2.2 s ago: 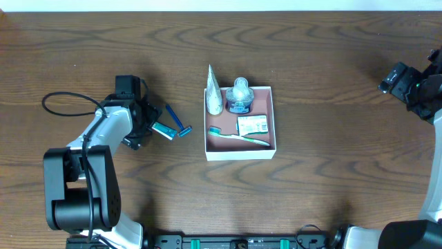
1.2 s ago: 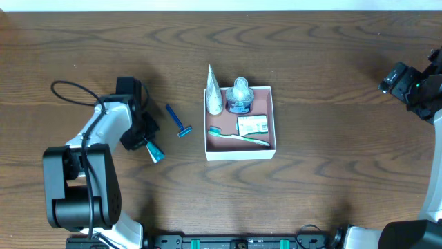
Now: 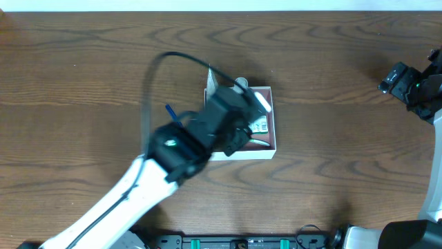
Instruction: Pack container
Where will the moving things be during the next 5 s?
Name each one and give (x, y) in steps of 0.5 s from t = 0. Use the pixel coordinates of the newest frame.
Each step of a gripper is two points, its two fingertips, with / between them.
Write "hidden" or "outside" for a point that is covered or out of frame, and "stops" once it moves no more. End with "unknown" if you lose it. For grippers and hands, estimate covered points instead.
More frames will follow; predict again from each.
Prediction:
blue disposable razor: (178, 121) (178, 121) (178, 121) hidden (178, 121) (178, 121) (178, 121) (174, 124) (170, 117) hidden hidden
robot's left gripper: (245, 121)/(246, 122) (240, 126)/(240, 129) (246, 120)/(250, 141) (163, 111)/(191, 117) (152, 102)/(178, 94) (158, 119)/(180, 106) (163, 128)/(185, 114) (170, 129)/(179, 125) (173, 129)/(174, 129) (172, 87)/(173, 87) (235, 121)/(236, 122)

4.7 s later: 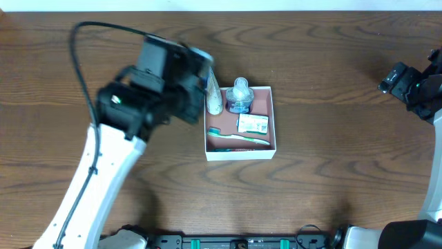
robot's left gripper: (198, 96)/(199, 96) (239, 134)/(239, 135) (239, 126)/(238, 154) (242, 119)/(240, 155) (260, 141)/(259, 184) (251, 155)/(251, 199) (197, 170)/(217, 210) (133, 119)/(177, 141) (116, 119)/(161, 131) (132, 131)/(170, 143) (131, 136)/(168, 146)

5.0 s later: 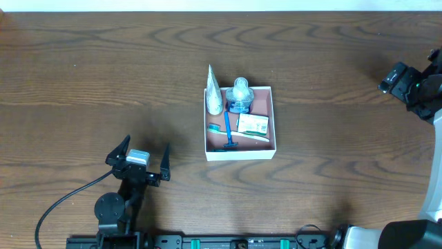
robot's right gripper: (386, 82)/(420, 105) (386, 82)/(420, 105) (386, 82)/(420, 105) (352, 74)/(391, 90) (330, 96)/(373, 95) (313, 129)/(356, 113) (307, 143)/(345, 130) (309, 145)/(346, 135) (311, 144)/(348, 135) (319, 141)/(358, 136) (320, 141)/(359, 136)

